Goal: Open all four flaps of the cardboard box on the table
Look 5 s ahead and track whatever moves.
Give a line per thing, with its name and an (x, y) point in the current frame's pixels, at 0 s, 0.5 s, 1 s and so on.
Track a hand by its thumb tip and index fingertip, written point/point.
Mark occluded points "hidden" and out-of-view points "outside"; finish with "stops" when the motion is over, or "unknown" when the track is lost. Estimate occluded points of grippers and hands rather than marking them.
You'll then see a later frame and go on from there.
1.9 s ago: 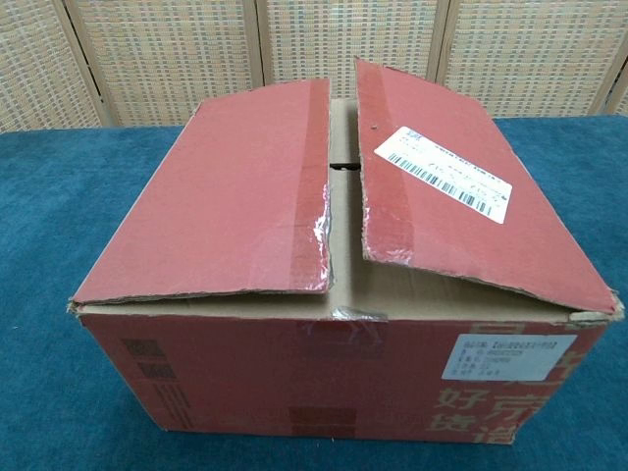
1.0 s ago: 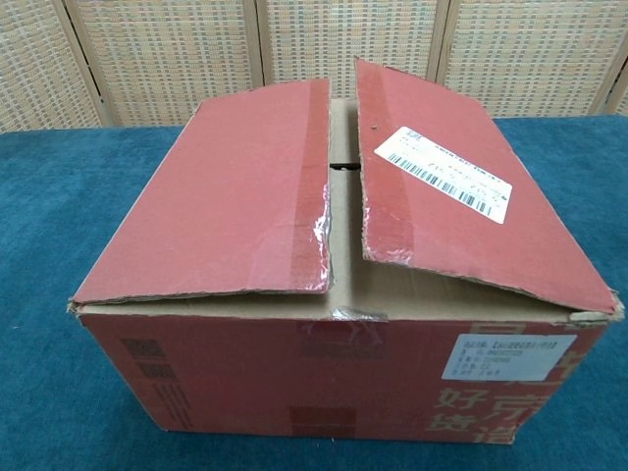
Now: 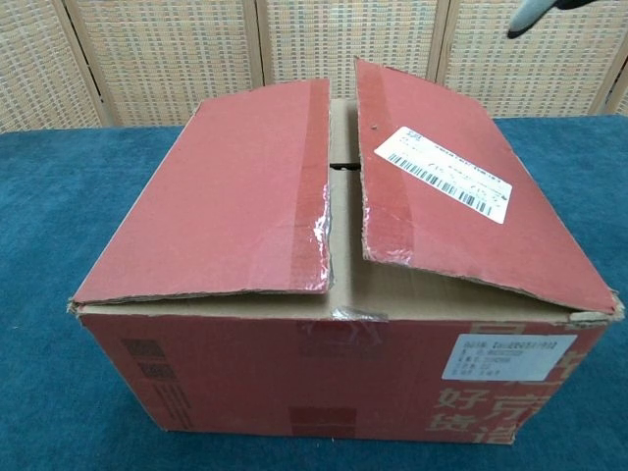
right robot hand: (623, 0)/(512, 30) (493, 2)/(372, 54) (431, 31)/(325, 93) (422, 74)/(333, 138) (412, 91)/(333, 156) (413, 92)/(344, 160) (457, 26)/(382, 106) (557, 2)/(471, 29) outside outside outside

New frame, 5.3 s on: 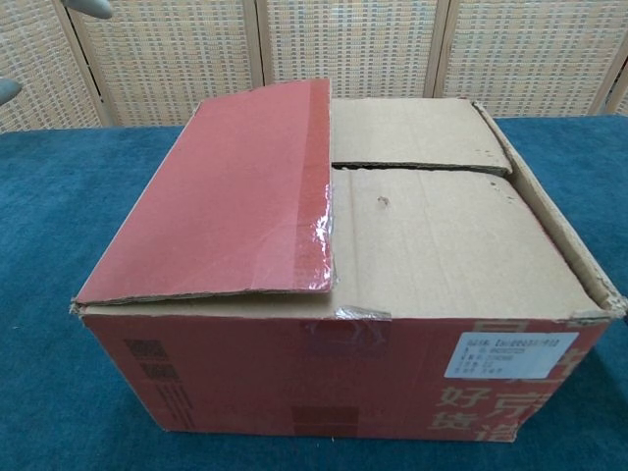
left robot hand: (18, 85)/(109, 14) (172, 65)/(276, 62) (291, 95)/(361, 136) (307, 123)/(355, 178) (274, 92)/(320, 161) (218, 32)/(278, 98) (171, 0)/(242, 59) outside outside (13, 58)/(95, 3) (144, 109)/(220, 14)

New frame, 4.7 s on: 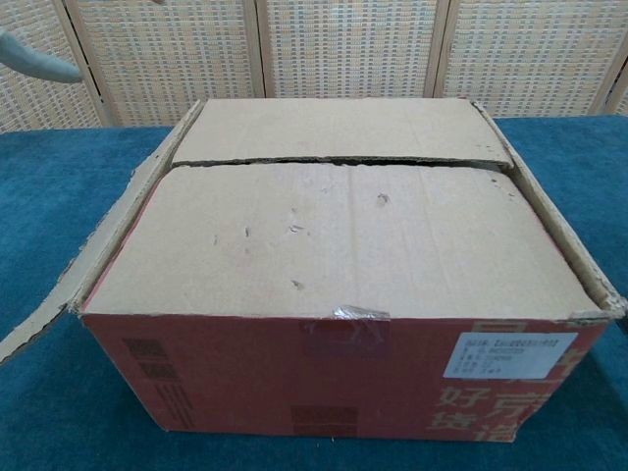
left robot hand: (78, 76)/(161, 0) (188, 132)/(259, 23) (223, 160)/(280, 55) (230, 172)/(284, 76) (237, 174)/(286, 77) (227, 117)/(266, 4) (221, 20)/(265, 0) (248, 0)/(289, 0) outside (206, 0)/(218, 1) (216, 27)/(235, 61)

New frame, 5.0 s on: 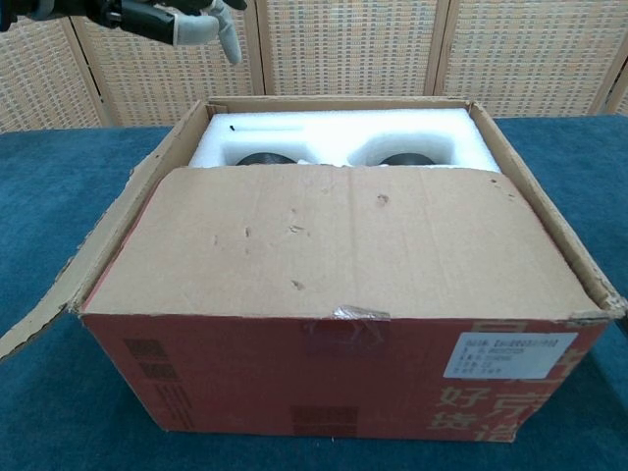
red cardboard box: (345, 265) (345, 265) (345, 265) (345, 265) (345, 265) (345, 265) (345, 265) (345, 265) (344, 277) stops
left robot hand: (216, 27)/(235, 61) (226, 95)/(242, 123) (234, 146)/(247, 169) (232, 131)/(244, 157) (215, 55)/(235, 97) (193, 0)/(225, 47) outside (103, 0)/(194, 113) (46, 116)/(179, 243) (43, 106)/(203, 162) (0, 64)/(81, 80)

